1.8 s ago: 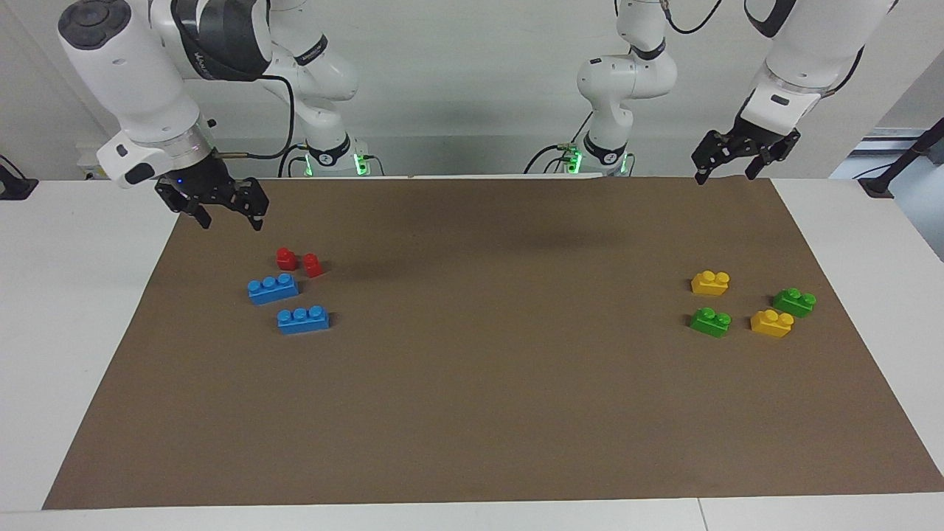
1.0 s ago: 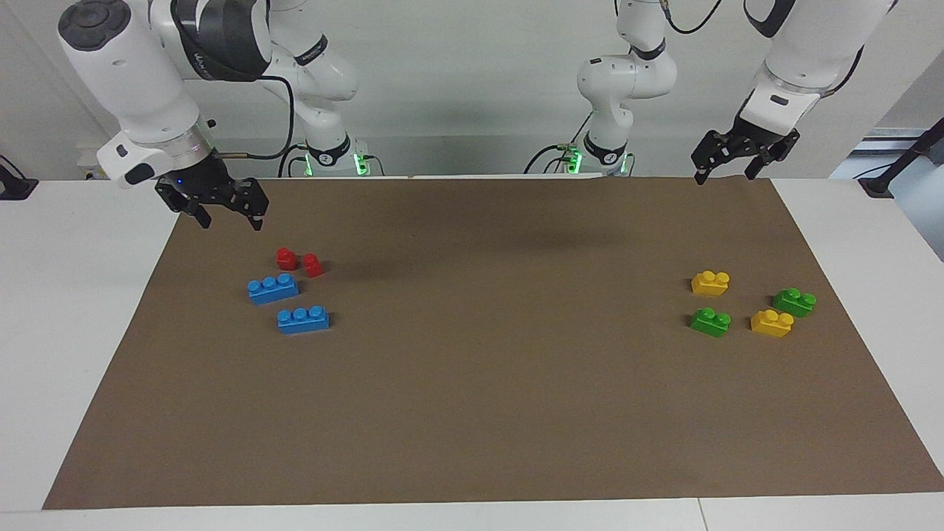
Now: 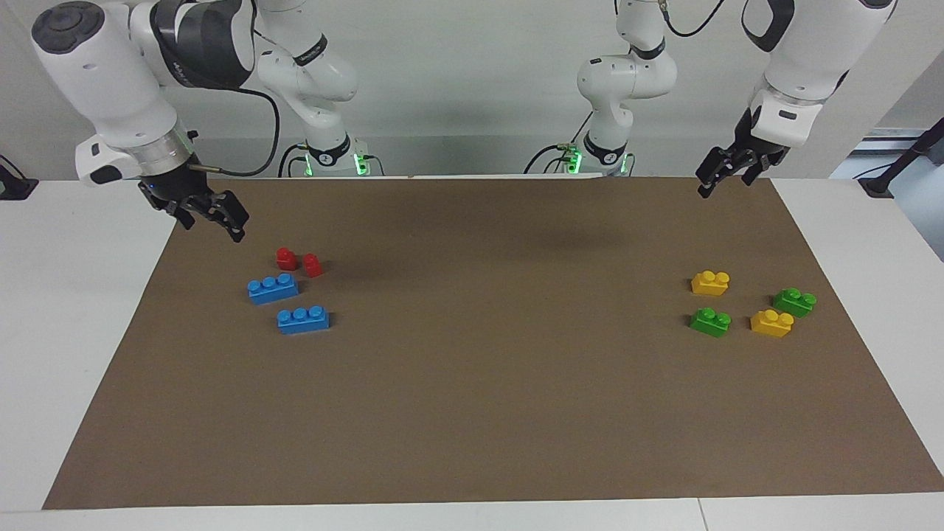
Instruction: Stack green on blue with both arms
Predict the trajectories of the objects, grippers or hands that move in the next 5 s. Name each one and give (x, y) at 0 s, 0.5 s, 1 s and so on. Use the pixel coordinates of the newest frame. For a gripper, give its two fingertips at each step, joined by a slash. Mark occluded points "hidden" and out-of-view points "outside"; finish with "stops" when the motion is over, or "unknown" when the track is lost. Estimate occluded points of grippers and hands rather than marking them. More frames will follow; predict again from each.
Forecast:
robot's left gripper: (709, 201)/(744, 184) (713, 222)/(734, 198) (719, 253)/(731, 225) (728, 297)/(732, 266) (727, 318)/(729, 287) (724, 337)/(726, 305) (721, 344)/(723, 312) (720, 347)/(722, 315) (722, 348)/(724, 315) (721, 342)/(721, 325) (721, 340)/(722, 328)
robot's right gripper: (202, 241)/(241, 260) (240, 252)/(250, 287) (240, 275)/(240, 313) (260, 287)/(257, 325) (268, 290)/(265, 327) (274, 295)/(272, 332) (278, 298)/(278, 334) (281, 300)/(280, 336) (283, 300)/(283, 335) (287, 302)/(287, 336) (287, 308)/(287, 341)

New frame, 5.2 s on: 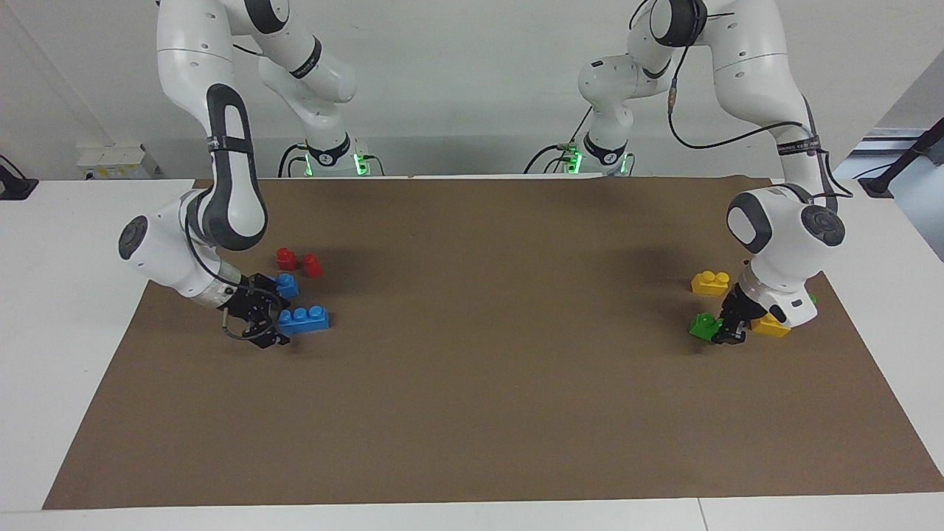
long blue brick: (302, 320) (301, 322) (311, 317) (363, 301) (415, 290) (469, 293) (483, 289) stops
green brick: (708, 326) (709, 318) (696, 297) (667, 281) (636, 274) (596, 266) (573, 258) (551, 255) (535, 258) (521, 260) (515, 265)
robot's left gripper: (719, 341)/(720, 329) (721, 333)/(723, 321) (712, 307)/(713, 294) (678, 292)/(677, 278) (645, 285)/(641, 271) (616, 278)/(612, 264) (587, 269)/(583, 255) (568, 267)/(565, 254) (552, 269)/(549, 257) (536, 272)/(533, 261) (524, 279)/(522, 268)
robot's right gripper: (287, 309)/(287, 342) (287, 323)/(287, 336) (288, 318)/(288, 332) (351, 298)/(350, 313) (416, 285)/(416, 300) (452, 291)/(451, 304) (467, 286)/(466, 299) stops

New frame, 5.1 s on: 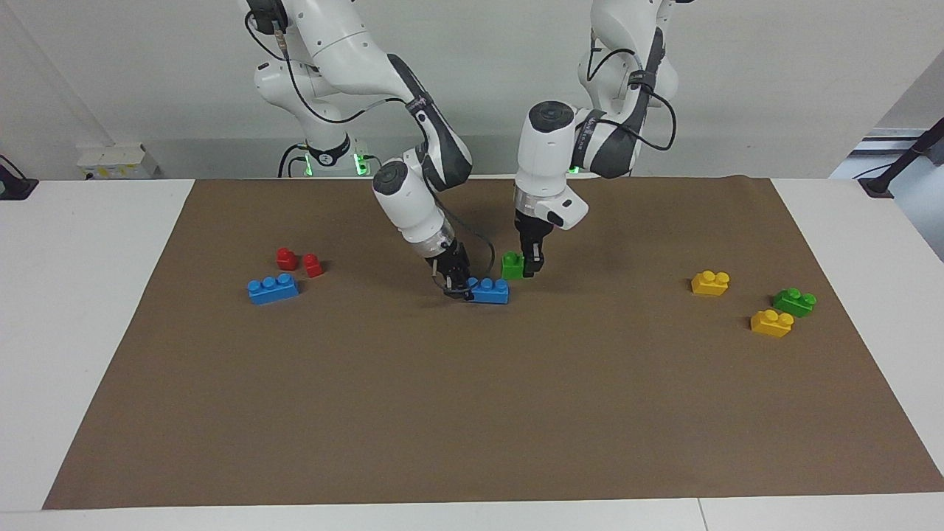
green brick: (515, 265) (494, 270) (493, 270) (494, 275) stops
robot's left gripper: (521, 280)/(519, 269) (506, 282)/(506, 271) (506, 282)/(505, 271) (507, 289)/(507, 278) (508, 292)/(507, 275) (536, 306)/(533, 275) (576, 316)/(581, 284) (631, 318)/(648, 288) (670, 293)/(705, 274) (684, 259)/(729, 251) (682, 220)/(727, 215)
robot's right gripper: (472, 288)/(471, 299) (475, 286)/(474, 297) (475, 286)/(474, 297) (476, 285)/(475, 297) (476, 285)/(475, 297) (474, 281)/(472, 301) (454, 281)/(454, 309) (392, 282)/(402, 310) (327, 273)/(353, 293) (250, 249)/(288, 259) (210, 223)/(259, 224)

